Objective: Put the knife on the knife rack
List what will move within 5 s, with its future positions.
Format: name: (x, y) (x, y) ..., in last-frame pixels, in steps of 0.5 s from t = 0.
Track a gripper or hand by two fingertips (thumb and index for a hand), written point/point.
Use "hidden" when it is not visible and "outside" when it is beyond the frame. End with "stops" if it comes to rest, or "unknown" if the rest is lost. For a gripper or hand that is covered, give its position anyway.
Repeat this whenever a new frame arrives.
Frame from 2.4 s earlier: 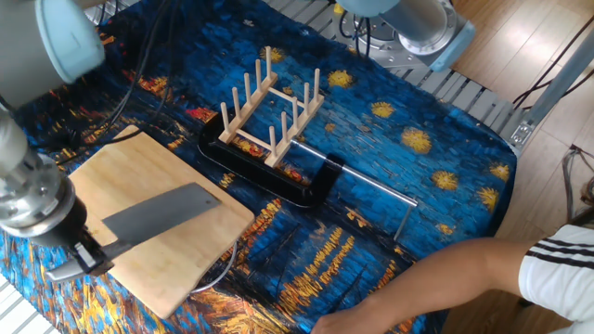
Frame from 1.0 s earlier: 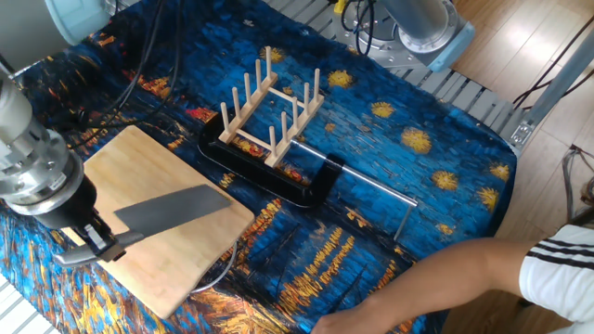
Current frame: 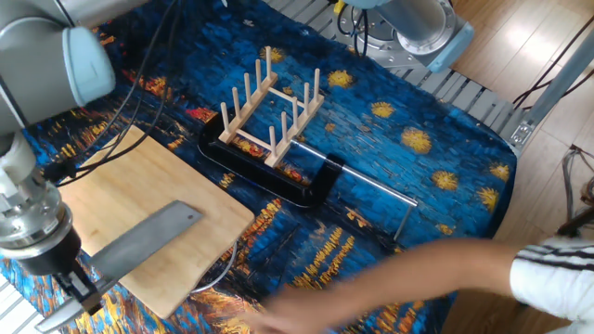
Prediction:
steel cleaver knife: (129, 257) (115, 255) (103, 257) (96, 263) (93, 270) (99, 282) stops
human hand: (260, 332)/(230, 316) (222, 328)/(188, 294) (323, 332)/(306, 332) stops
gripper: (90, 304)/(89, 304) (77, 307)/(77, 307) (61, 314)/(60, 313) (56, 324)/(48, 315) outside/(39, 323) outside/(35, 331) (60, 329)/(44, 312) (86, 305)/(68, 285) (101, 292)/(80, 269) (103, 277)/(85, 260) (118, 281)/(90, 263)

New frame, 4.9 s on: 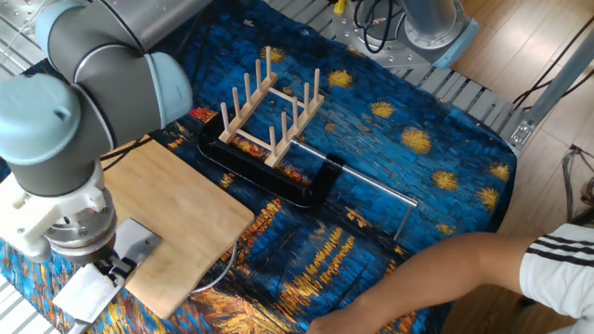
steel cleaver knife: (99, 282) (99, 282) (99, 282) (98, 281) (97, 281) (94, 279) (88, 277) (85, 276) (85, 276) (85, 276) (80, 277)
human hand: (323, 332)/(306, 332) (323, 332)/(306, 332) (323, 332)/(306, 332) (323, 332)/(306, 332) (323, 332)/(306, 332) (323, 332)/(306, 332) (323, 332)/(306, 332) (323, 332)/(306, 332) (323, 332)/(306, 332) (323, 332)/(306, 332) (87, 331)/(66, 331)
gripper: (118, 281)/(90, 263) (122, 289)/(94, 271) (118, 301)/(91, 283) (116, 302)/(88, 283) (115, 300)/(88, 281) (109, 298)/(86, 282) (103, 295)/(84, 281) (96, 298)/(81, 287) (88, 300)/(77, 291) (81, 296)/(75, 291) (74, 288)/(73, 288)

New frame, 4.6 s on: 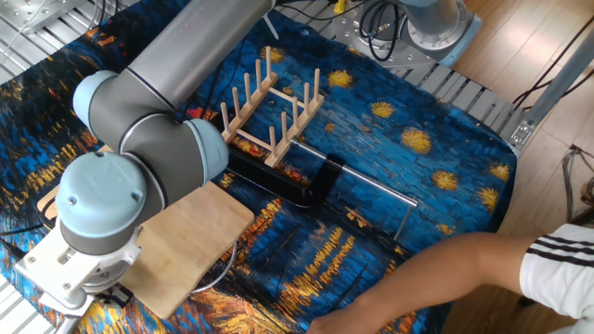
steel cleaver knife: (85, 276) (79, 277) (79, 277) (79, 277) (72, 280) (72, 280) (68, 261) (77, 240) (100, 226) (113, 224) (119, 217)
human hand: (323, 332)/(306, 332) (28, 330)/(6, 330) (28, 330)/(6, 330) (28, 330)/(6, 330) (26, 332)/(6, 331) (26, 332)/(6, 331) outside (329, 332)/(309, 332) stops
gripper: (99, 297)/(82, 284) (91, 299)/(79, 290) (84, 299)/(76, 293) (78, 292)/(75, 290) (70, 286)/(69, 285) (70, 288)/(56, 278) (74, 298)/(50, 283) (61, 293)/(58, 292) (57, 284)/(56, 283) (58, 272)/(57, 272) (76, 252)/(76, 252)

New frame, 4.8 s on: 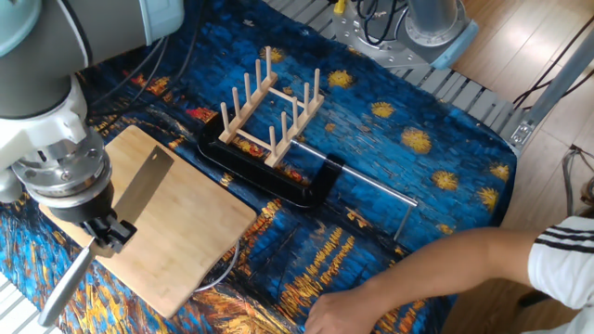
steel cleaver knife: (116, 223) (124, 208) (130, 197) (134, 191) (139, 197) (158, 170) (169, 153) (179, 131) (195, 95) (202, 77) (208, 72)
human hand: (329, 332)/(308, 332) outside outside outside outside outside outside outside (341, 332)/(319, 332) (342, 332)/(323, 332) (343, 332)/(326, 332)
gripper: (108, 244)/(107, 243) (115, 232)/(114, 231) (124, 213)/(124, 212) (127, 210)/(126, 210) (129, 218)/(129, 218) (152, 186)/(152, 186) (163, 168)/(163, 168) (169, 163)/(169, 163) (193, 112)/(192, 111) (200, 95)/(199, 95) (207, 91)/(206, 91)

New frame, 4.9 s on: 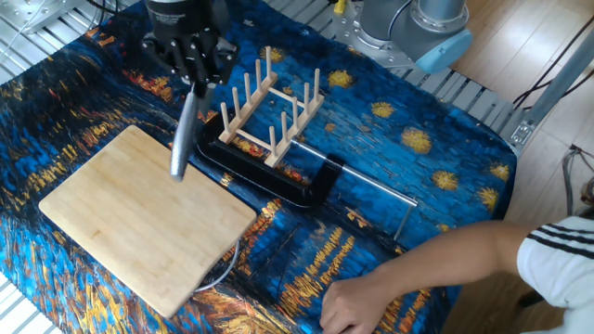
steel cleaver knife: (202, 74) (232, 64) (251, 62) (249, 72) (248, 79) (257, 86) (261, 87) (255, 84) (249, 82) (258, 81) (270, 75)
gripper: (205, 93)/(204, 93) (238, 75)/(237, 75) (257, 72)/(257, 73) (256, 84)/(255, 84) (249, 93)/(248, 94) (264, 98)/(264, 98) (274, 94)/(273, 95) (270, 94)/(270, 95) (261, 89)/(260, 90) (266, 91)/(266, 92) (283, 82)/(283, 83)

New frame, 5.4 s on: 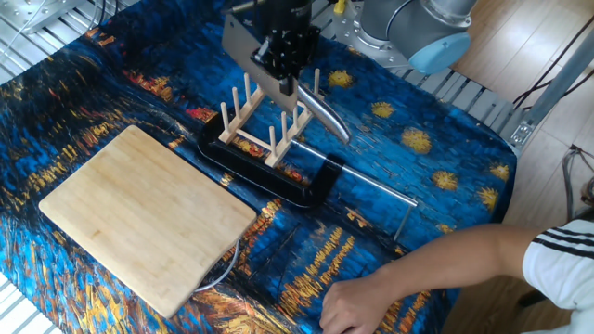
steel cleaver knife: (278, 77) (277, 75) (276, 72) (275, 70) (274, 70) (274, 79) (276, 90) (276, 100) (276, 111) (275, 118) (274, 125)
human hand: (343, 332)/(326, 332) (353, 288)/(343, 281) (364, 243)/(361, 231) (374, 199)/(379, 180) (367, 209)/(362, 190) (366, 209)/(358, 188) (366, 209)/(358, 188) (365, 213)/(358, 192) (364, 233)/(358, 212) (353, 276)/(346, 263) (338, 328)/(330, 326)
gripper: (291, 89)/(290, 90) (292, 99)/(292, 99) (287, 96)/(286, 96) (287, 81)/(286, 81) (289, 76)/(289, 77) (288, 90)/(288, 90) (290, 100)/(290, 100) (289, 110)/(288, 111) (288, 120)/(288, 120) (285, 126)/(285, 126) (285, 135)/(284, 136)

